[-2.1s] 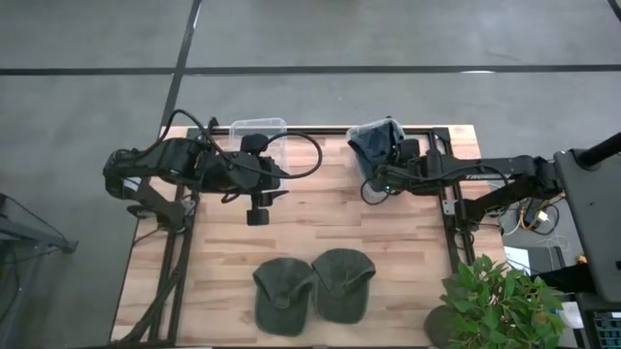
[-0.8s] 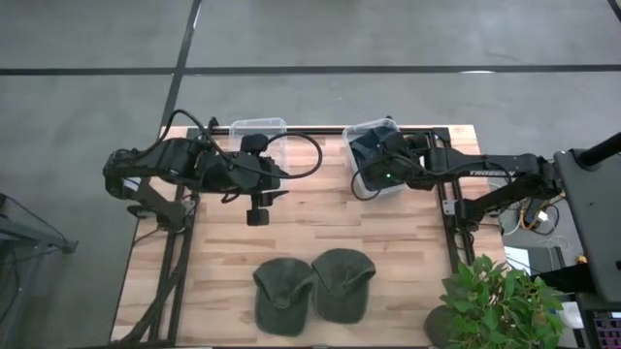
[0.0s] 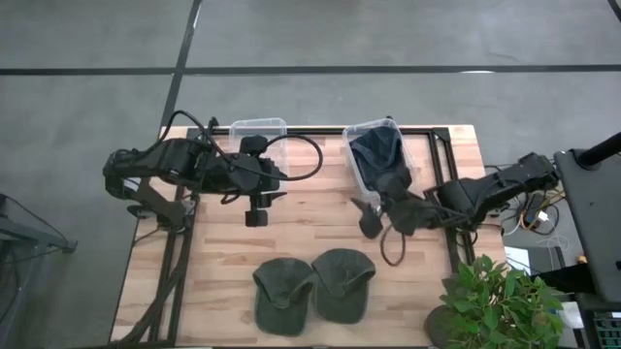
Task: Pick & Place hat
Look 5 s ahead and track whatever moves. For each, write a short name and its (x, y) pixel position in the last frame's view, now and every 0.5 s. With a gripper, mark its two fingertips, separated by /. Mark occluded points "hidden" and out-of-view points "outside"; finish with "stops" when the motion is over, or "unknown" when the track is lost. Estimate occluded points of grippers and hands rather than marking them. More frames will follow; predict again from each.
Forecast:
dark green cap: (343, 285) (343, 285) (343, 285) (343, 285) (346, 285) (348, 284) (347, 276) (329, 236) (286, 175) (268, 157) (257, 150)
robot's left gripper: (285, 176)/(286, 191) (284, 206)/(283, 220) (287, 224)/(285, 236) (290, 226)/(288, 238) (291, 226)/(289, 238) (291, 226)/(289, 238) (291, 225)/(289, 238) (291, 217)/(289, 231) (276, 190)/(273, 207) (269, 190)/(267, 207) (268, 191)/(265, 207)
robot's right gripper: (351, 199)/(363, 183) (352, 250)/(358, 234) (359, 293)/(369, 283) (367, 307)/(379, 298) (361, 300)/(372, 291) (359, 295)/(367, 288) (373, 280)/(374, 280) (358, 245)/(358, 245) (308, 189)/(308, 189) (289, 148)/(290, 148) (272, 148)/(273, 148)

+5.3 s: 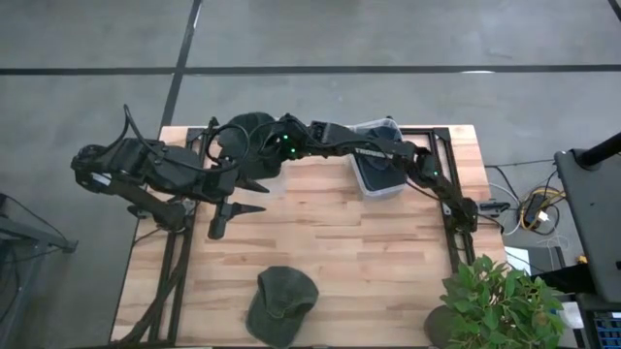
dark green cap: (250, 146) (257, 153) (258, 157) stops
robot's left gripper: (268, 191)/(265, 207) (268, 192)/(266, 208) (268, 192)/(266, 208) (270, 199)/(268, 215) stops
robot's right gripper: (275, 150)/(275, 150) (277, 154)/(281, 153) (272, 153)/(284, 147) (280, 213)/(288, 199) (294, 277)/(301, 261) (307, 301)/(319, 287) (309, 320)/(320, 309) (323, 322)/(324, 305) (312, 311)/(311, 296) (311, 311)/(309, 297) (312, 288)/(311, 288)

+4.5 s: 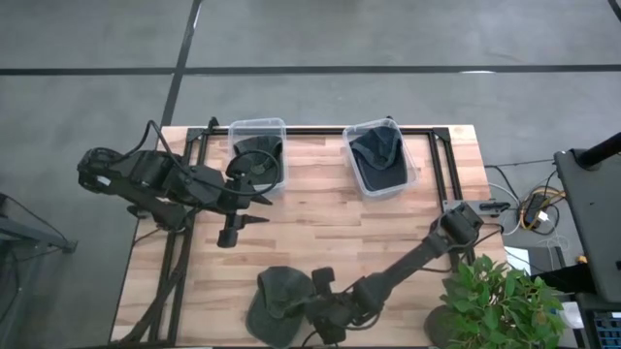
dark green cap: (281, 305) (283, 297) (302, 270) (311, 248) (313, 241) (314, 233) (315, 229) (312, 224) (310, 218) (315, 219) (318, 218)
robot's left gripper: (271, 203)/(269, 218) (271, 203)/(270, 218) (268, 222)/(268, 235) (266, 238)/(268, 248) (275, 244)/(276, 254) (287, 236)/(289, 246) (291, 231)/(293, 240) (296, 240)/(296, 244) (297, 241)/(297, 242) (300, 234)/(300, 240) (308, 228)/(308, 237)
robot's right gripper: (311, 311)/(309, 297) (312, 288)/(311, 288) (317, 265)/(317, 265) (321, 248)/(321, 248) (325, 229)/(325, 229) (328, 225)/(328, 224) stops

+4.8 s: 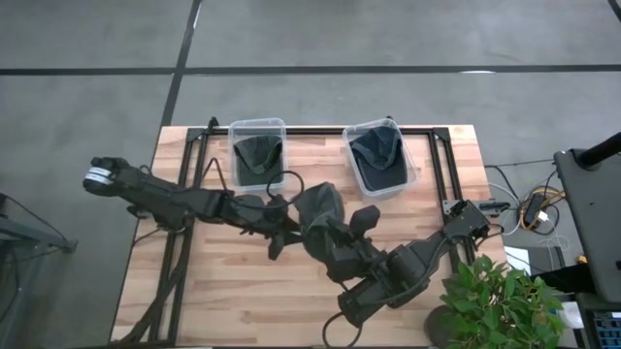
dark green cap: (320, 221) (315, 215) (310, 208) (281, 170) (250, 129) (250, 127) (256, 140) (262, 155) (260, 157) stops
robot's left gripper: (304, 229)/(305, 238) (308, 232)/(308, 236) (301, 229)/(301, 229) (269, 192)/(269, 192) (234, 148)/(234, 148) (231, 148)/(232, 148) (239, 162)/(239, 162) (243, 172)/(247, 173) (237, 167)/(247, 170) (229, 147)/(236, 152) (220, 146)/(220, 147)
robot's right gripper: (327, 221)/(327, 221) (327, 220)/(328, 220) (327, 222)/(329, 219) (326, 226)/(334, 208) (325, 227)/(333, 209) (324, 229)/(331, 212) (323, 230)/(331, 213) (323, 230)/(331, 213) (323, 231)/(330, 214) (323, 234)/(330, 218) (325, 242)/(325, 241)

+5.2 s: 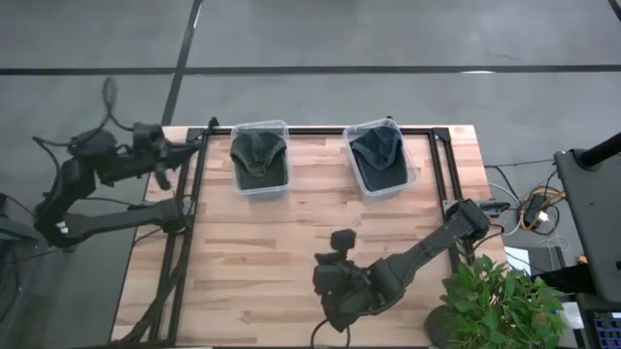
robot's left gripper: (213, 146)/(213, 146) (216, 152)/(216, 152) (241, 168)/(241, 168) (236, 183)/(236, 183) (238, 189)/(238, 189) (243, 196)/(243, 196) stops
robot's right gripper: (317, 254)/(317, 254) (299, 283)/(299, 283) (354, 239)/(354, 239) (378, 216)/(378, 216) (382, 213)/(382, 213) (384, 217)/(384, 217) (385, 223)/(385, 223) (385, 216)/(385, 216) stops

